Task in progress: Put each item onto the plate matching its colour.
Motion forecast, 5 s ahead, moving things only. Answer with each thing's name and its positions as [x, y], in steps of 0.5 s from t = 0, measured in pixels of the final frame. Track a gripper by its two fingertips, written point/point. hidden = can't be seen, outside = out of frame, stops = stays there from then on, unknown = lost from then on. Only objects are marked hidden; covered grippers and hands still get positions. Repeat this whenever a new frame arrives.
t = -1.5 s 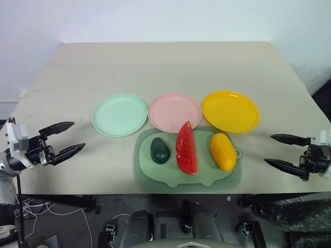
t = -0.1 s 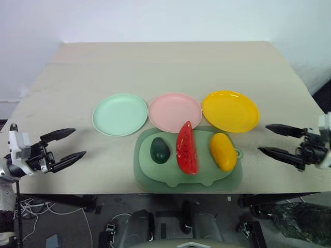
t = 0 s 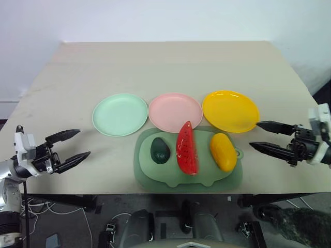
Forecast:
yellow mango: [223, 152] [223, 150] [224, 149] [227, 140] [229, 129] [230, 117] [231, 113] stops
red watermelon slice: [187, 149] [187, 149] [187, 149] [187, 149] [187, 149] [187, 149] [187, 149] [187, 149] [185, 150] [185, 151] [182, 135]
left gripper: [80, 131]/[90, 152] [83, 131]/[94, 152] [87, 131]/[98, 151] [89, 131]/[101, 151] [90, 131]/[102, 151] [91, 131]/[104, 150] [92, 132]/[104, 152] [93, 132]/[104, 152] [97, 135]/[108, 155] [97, 135]/[109, 154] [99, 134]/[110, 153]
right gripper: [256, 124]/[249, 143] [243, 129]/[235, 146] [229, 135]/[221, 149] [221, 130]/[213, 143] [229, 117]/[217, 128] [237, 105]/[222, 113] [228, 99]/[213, 106] [202, 114]/[187, 122] [185, 141]/[173, 146] [184, 145]/[173, 154] [182, 131]/[171, 139]

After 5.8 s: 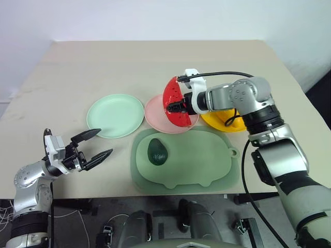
left gripper: [101, 129]/[113, 149] [102, 129]/[113, 149] [112, 125]/[120, 148] [140, 125]/[139, 150] [159, 137]/[152, 161] [165, 143]/[154, 166] [164, 139]/[154, 163] [169, 141]/[161, 165] [173, 144]/[165, 167] [171, 145]/[165, 167] [169, 142]/[164, 162]
right gripper: [176, 101]/[166, 108] [176, 98]/[166, 103] [206, 98]/[196, 109] [238, 117]/[228, 135] [243, 124]/[231, 142] [245, 127]/[231, 144] [242, 126]/[228, 143] [240, 127]/[226, 142] [238, 130]/[226, 149] [234, 137]/[226, 161] [232, 138]/[226, 165]

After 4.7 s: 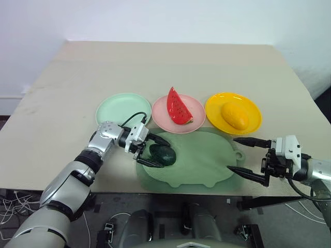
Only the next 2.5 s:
dark green avocado: [163, 154] [162, 150] [121, 107] [118, 110] [119, 116] [120, 118]
left gripper: [170, 145]/[164, 166] [168, 139]/[164, 159] [119, 98]/[125, 113] [102, 103]/[109, 119] [84, 112]/[94, 130] [69, 124]/[80, 143]
right gripper: [233, 139]/[227, 166] [232, 137]/[225, 164] [230, 136]/[223, 163] [235, 134]/[227, 159] [242, 131]/[232, 155] [251, 132]/[238, 154]

